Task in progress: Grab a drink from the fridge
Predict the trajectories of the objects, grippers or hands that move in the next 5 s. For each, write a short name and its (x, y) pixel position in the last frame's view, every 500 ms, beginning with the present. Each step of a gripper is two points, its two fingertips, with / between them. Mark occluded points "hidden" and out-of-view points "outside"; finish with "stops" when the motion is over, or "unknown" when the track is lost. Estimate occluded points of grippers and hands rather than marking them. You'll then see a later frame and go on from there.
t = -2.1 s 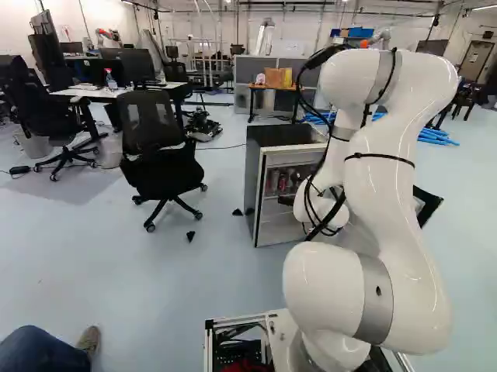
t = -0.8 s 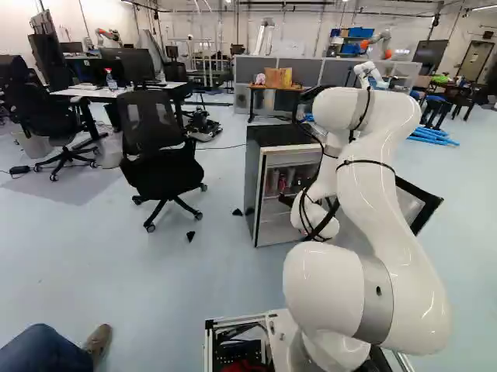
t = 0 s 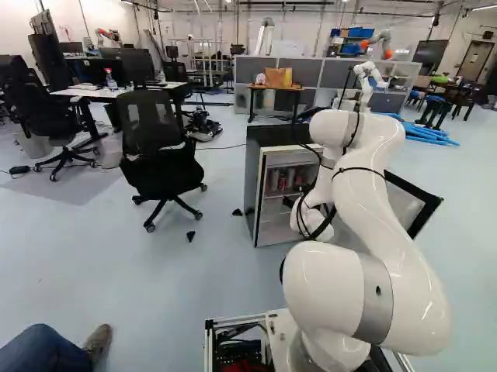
robot's right gripper: (286, 197)/(309, 199) (289, 195)/(312, 198) (290, 192)/(312, 195) (289, 189)/(311, 191) (290, 187)/(311, 189) (290, 188)/(312, 190) (291, 187)/(312, 190) (291, 189)/(312, 191) (290, 187)/(311, 189) stops

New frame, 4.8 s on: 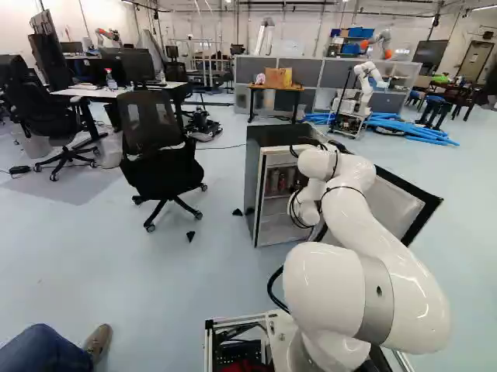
robot's right gripper: (292, 186)/(310, 187) (294, 185)/(307, 187) (294, 185)/(307, 187) (293, 184)/(307, 186) (293, 183)/(306, 184) (293, 181)/(306, 182) (292, 179)/(305, 180) (294, 179)/(302, 179) (295, 179)/(302, 180) (295, 182)/(303, 183) (297, 183)/(304, 183)

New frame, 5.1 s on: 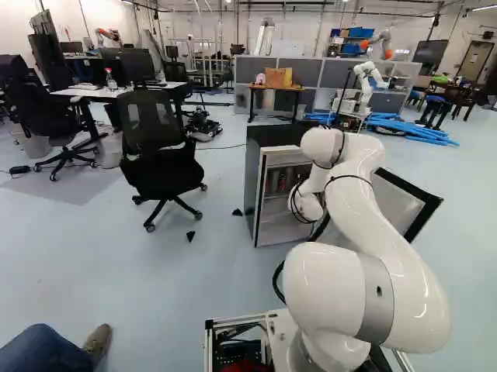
red soda can: hidden hidden hidden hidden hidden hidden hidden hidden (309, 154) (309, 150) (308, 143)
robot's right gripper: (297, 183)/(304, 183) (297, 183)/(305, 184) (296, 183)/(305, 184) (295, 183)/(304, 184) (296, 183)/(306, 184) (298, 178)/(308, 179) (299, 171)/(309, 172) (300, 165)/(311, 166) (302, 158)/(312, 158) (302, 150)/(312, 151) (301, 143)/(312, 143)

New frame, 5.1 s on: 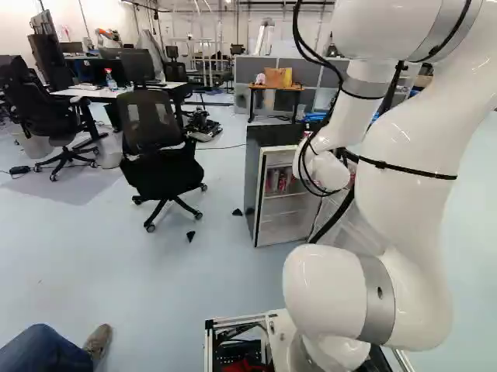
red soda can: (308, 142) (307, 138) (304, 137) (302, 135) (299, 134) (297, 133) stops
robot's right gripper: (301, 141)/(312, 142) (300, 138)/(310, 138) (297, 138)/(307, 138) (295, 136)/(305, 136) (293, 134)/(302, 134) (291, 133)/(300, 133) (289, 133)/(298, 133) (289, 133)/(298, 133) (282, 134)/(306, 134) (282, 137)/(307, 137) (286, 139)/(313, 140)

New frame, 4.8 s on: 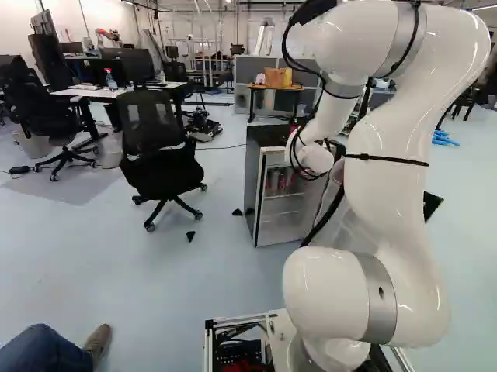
robot's right gripper: (283, 139)/(310, 139) (292, 138)/(320, 138) (304, 143)/(334, 145) (316, 152)/(347, 156) (326, 160)/(358, 165) (337, 160)/(370, 167) (349, 154)/(383, 162) (359, 151)/(395, 159) (368, 153)/(405, 162) (376, 157)/(412, 168) (382, 158)/(414, 175)

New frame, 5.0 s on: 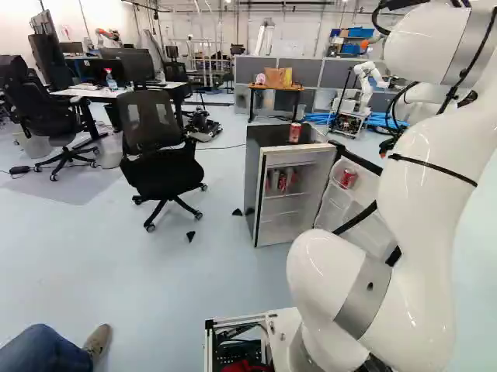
mini fridge door: (370, 209) (370, 209) (370, 209) (370, 209) (370, 209) (370, 209) (370, 209) (367, 210) (364, 211) (358, 211) (350, 212)
red soda can: (348, 179) (348, 179) (348, 179) (348, 179) (348, 179) (348, 179) (348, 179) (346, 179) (345, 179) (342, 179) (338, 178)
robot's right gripper: (382, 158)/(414, 175) (385, 159)/(413, 180) (388, 160)/(415, 181) (385, 166)/(411, 187) (384, 168)/(410, 190) (382, 168)/(408, 190) (378, 168)/(405, 190) (375, 169)/(402, 190) (372, 169)/(398, 190) (367, 169)/(394, 190) (363, 169)/(389, 190)

